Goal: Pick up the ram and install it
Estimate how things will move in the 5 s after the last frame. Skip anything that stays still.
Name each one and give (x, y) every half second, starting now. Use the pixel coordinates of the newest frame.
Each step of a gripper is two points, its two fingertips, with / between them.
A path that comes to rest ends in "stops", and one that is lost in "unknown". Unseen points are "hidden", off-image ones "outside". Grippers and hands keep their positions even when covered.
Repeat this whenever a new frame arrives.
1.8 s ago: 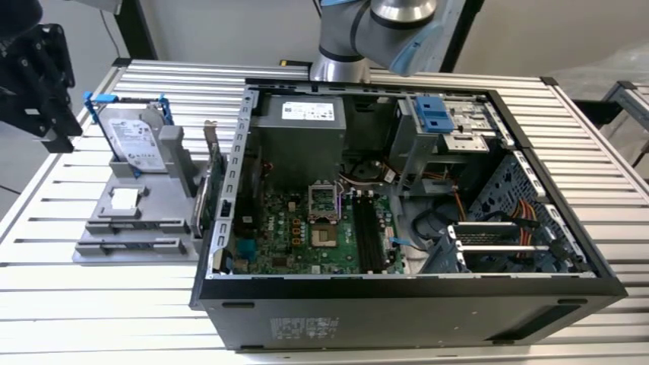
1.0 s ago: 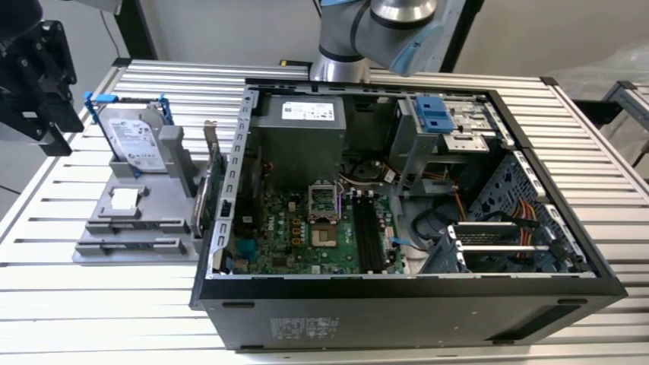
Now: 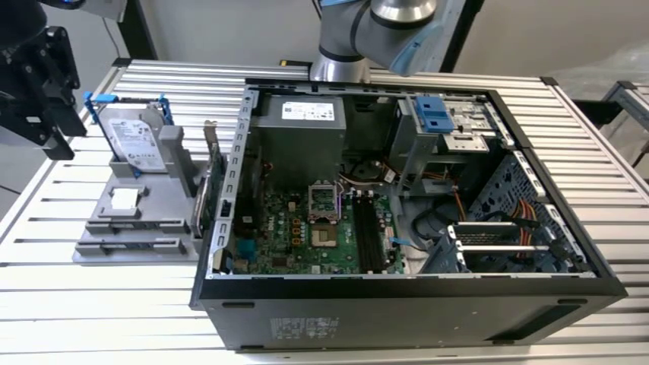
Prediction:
gripper: (71, 145)/(71, 145) (73, 147)/(73, 147) (74, 150)/(74, 150) (76, 153)/(76, 153) (78, 156)/(78, 156) (80, 159)/(80, 159) (82, 162)/(82, 162) (83, 165)/(83, 165) (85, 167)/(85, 167) (86, 170)/(86, 170) (88, 173)/(88, 173)

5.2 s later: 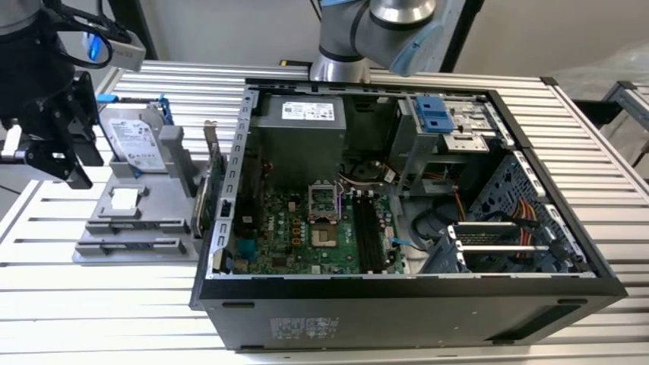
gripper: (89, 175)/(89, 175) (91, 179)/(91, 179) (92, 182)/(92, 182) (94, 185)/(94, 185) (95, 186)/(95, 186) (96, 189)/(96, 189) (98, 192)/(98, 192) (100, 195)/(100, 195) (101, 198)/(101, 198) (102, 200)/(102, 200) (104, 203)/(104, 203)

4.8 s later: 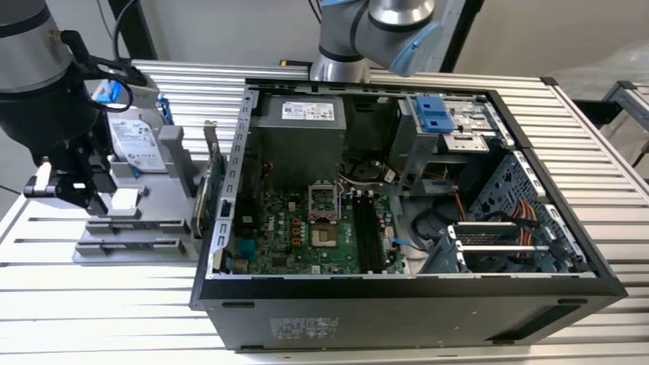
gripper: (103, 202)/(103, 202) (105, 204)/(105, 204) (106, 206)/(106, 206) (106, 208)/(106, 208) (107, 212)/(107, 212) (107, 216)/(107, 216) (108, 219)/(108, 219) (109, 223)/(109, 223) (110, 226)/(110, 226) (111, 229)/(111, 229) (113, 231)/(113, 231)

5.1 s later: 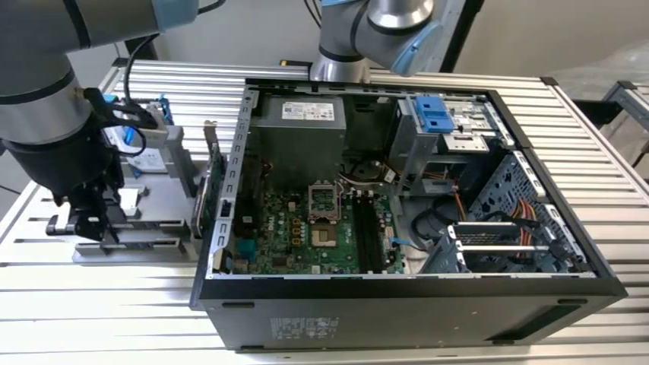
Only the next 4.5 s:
gripper: (114, 232)/(114, 232) (116, 234)/(116, 234) (119, 237)/(119, 237) (122, 240)/(122, 240) stops

